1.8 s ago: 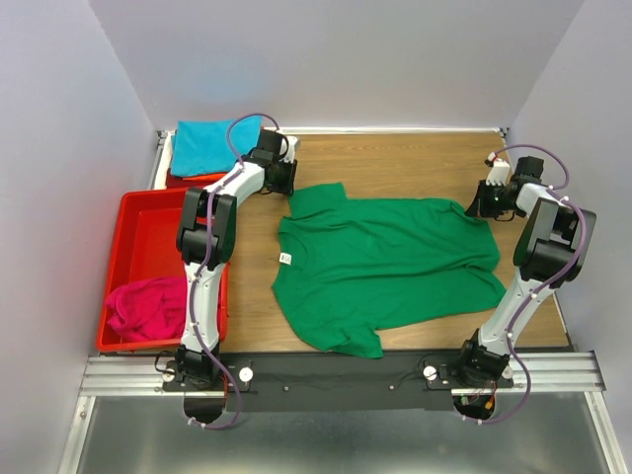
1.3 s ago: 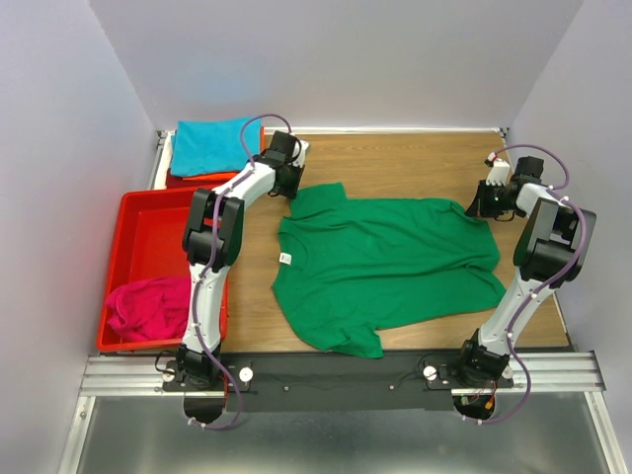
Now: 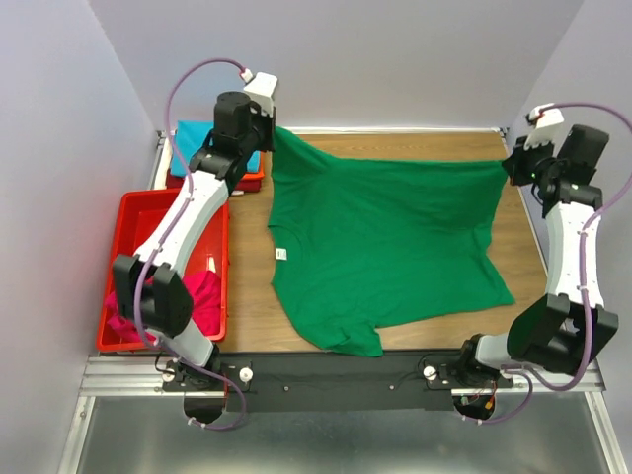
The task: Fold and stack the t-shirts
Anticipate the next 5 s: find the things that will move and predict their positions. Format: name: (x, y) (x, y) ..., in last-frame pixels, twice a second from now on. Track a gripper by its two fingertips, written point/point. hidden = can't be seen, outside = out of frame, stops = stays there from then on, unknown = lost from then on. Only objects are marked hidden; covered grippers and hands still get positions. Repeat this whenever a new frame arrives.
green t-shirt: (380, 242) (373, 161) (383, 163) (379, 253) (368, 258) (367, 249) (367, 249) (367, 251) (367, 254) (367, 258) (367, 262)
robot's left gripper: (271, 126)/(271, 126) (192, 30)/(192, 30) (90, 33)/(90, 33) (257, 114)/(257, 114) (293, 142)/(293, 142) (293, 130)/(293, 130) (288, 135)/(288, 135) (289, 150)/(289, 150) (289, 146)/(289, 146) (286, 159)/(286, 159) (285, 167)/(285, 167)
robot's right gripper: (505, 161)/(505, 161) (624, 26)/(624, 26) outside (527, 144)/(527, 144) (470, 196)/(470, 196) (486, 172)/(486, 172) (480, 176)/(480, 176) (481, 182)/(481, 182) (485, 191)/(485, 191) (487, 194)/(487, 194) (487, 200)/(487, 200)

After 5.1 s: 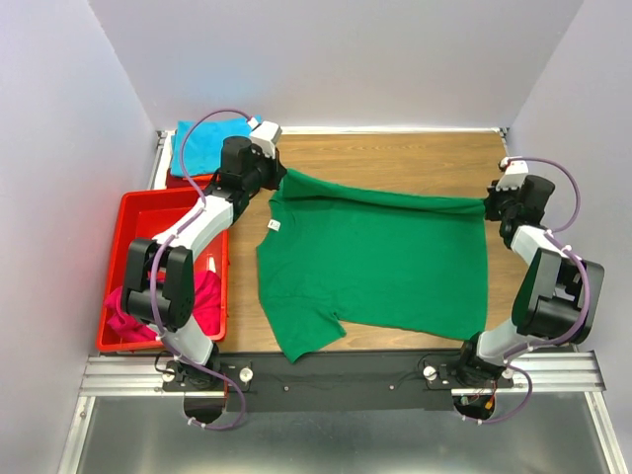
robot's left gripper: (285, 169)/(285, 169) (285, 192)/(286, 192) (281, 194)/(289, 198) (296, 207)/(304, 211) (306, 227)/(309, 229) (307, 221)/(307, 221) (305, 228)/(305, 229) (317, 242)/(317, 242) (308, 232)/(326, 246) (320, 227)/(335, 234) (330, 235)/(330, 235)
robot's right gripper: (486, 201)/(486, 201) (478, 223)/(506, 217) (465, 227)/(492, 219) (450, 232)/(471, 224) stops

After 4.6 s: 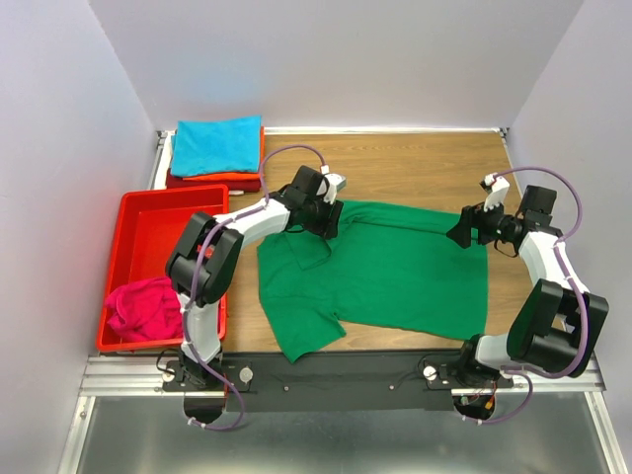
robot's left gripper: (322, 227)/(336, 234) (331, 235)/(331, 235) (348, 247)/(351, 250) (313, 203)/(332, 219) (300, 199)/(318, 213) (300, 199)/(318, 213) (301, 200)/(319, 214) (301, 203)/(318, 217) (302, 205)/(319, 219) (308, 210)/(325, 224) (314, 217)/(329, 230)
robot's right gripper: (448, 233)/(469, 224) (448, 233)/(469, 224) (449, 234)/(471, 225) (460, 226)/(479, 222) (469, 233)/(485, 230) (469, 235)/(480, 234) (471, 231)/(482, 229) (473, 229)/(477, 228) (476, 228)/(476, 228) (478, 233)/(478, 233) (480, 239)/(480, 239)

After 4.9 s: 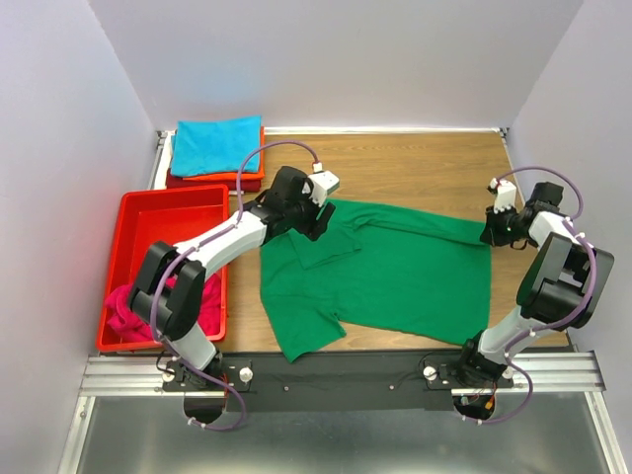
green t-shirt: (369, 272) (369, 272) (369, 272) (369, 272) (369, 272) (369, 273) (367, 274) (366, 275) (371, 270) (392, 250) (400, 241)
robot's left gripper: (310, 215)/(326, 229) (348, 214)/(361, 228) (352, 222)/(361, 231) (358, 224)/(361, 228) (355, 230)/(355, 230) (354, 231)/(354, 231) (349, 229)/(352, 232) (332, 193)/(344, 204) (272, 189)/(291, 199) (264, 185)/(284, 194) (271, 186)/(297, 201)
robot's right gripper: (481, 238)/(481, 238) (479, 241)/(479, 241) (479, 241)/(479, 241) (479, 241)/(479, 241) (483, 242)/(483, 242) (483, 245)/(487, 243) (486, 241)/(498, 239) (478, 227)/(489, 228) (477, 225)/(477, 225) (480, 169)/(480, 169) (449, 182)/(474, 176)

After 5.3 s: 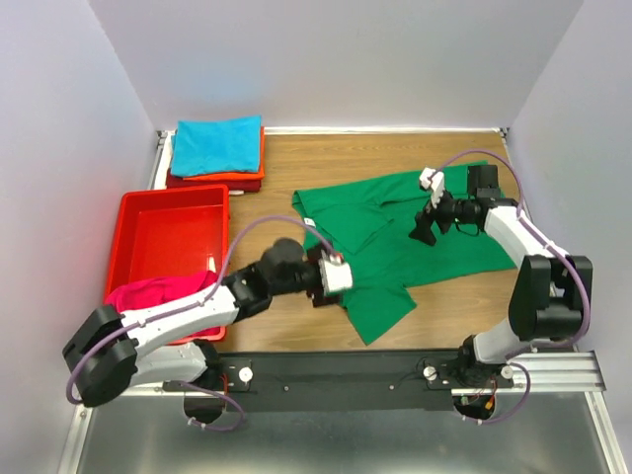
green t-shirt: (400, 241) (400, 241) (400, 241) (400, 241) (400, 240) (398, 242) (397, 243) (397, 243) (397, 240) (398, 233) (400, 228)
robot's left gripper: (339, 255)/(345, 288) (372, 319)/(364, 344) (376, 331)/(368, 348) (372, 340)/(372, 340) (358, 335)/(358, 335) (334, 331)/(334, 331) (331, 335)/(331, 335) (331, 332)/(331, 332) (336, 299)/(336, 299) (335, 268)/(335, 268) (334, 232)/(334, 232)
robot's right gripper: (410, 235)/(423, 211) (427, 250)/(443, 228) (434, 249)/(452, 230) (437, 248)/(455, 229) (449, 257)/(466, 235) (500, 285)/(508, 261) (515, 295)/(518, 277) (519, 284)/(519, 284) (522, 276)/(522, 276) (525, 253)/(525, 253) (519, 247)/(519, 247)

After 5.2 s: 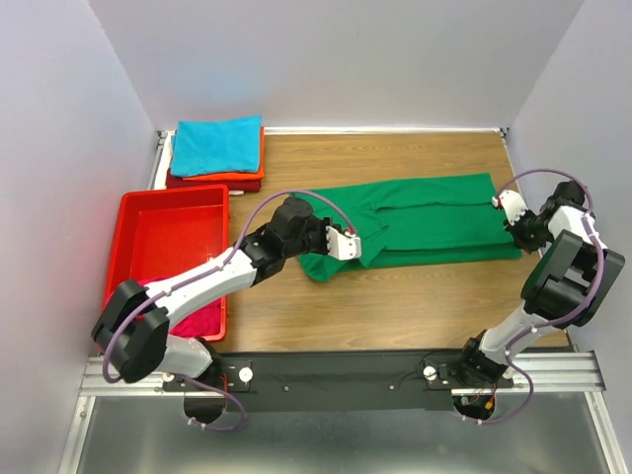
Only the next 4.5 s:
robot's left gripper: (334, 226)/(334, 226) (333, 208)/(333, 208) (333, 204)/(333, 204) (332, 197)/(332, 197) (337, 187)/(337, 187) (332, 176)/(334, 185) (283, 139)/(304, 152) (258, 207)/(280, 220) (255, 197)/(280, 210) (255, 196)/(280, 210)
robot's right gripper: (517, 246)/(517, 246) (513, 243)/(513, 243) (511, 237)/(511, 237) (510, 229)/(510, 229) (502, 222)/(527, 216) (486, 228)/(511, 220) (429, 247)/(444, 225) (346, 229)/(355, 211) (355, 221)/(360, 212) (371, 205)/(379, 196)

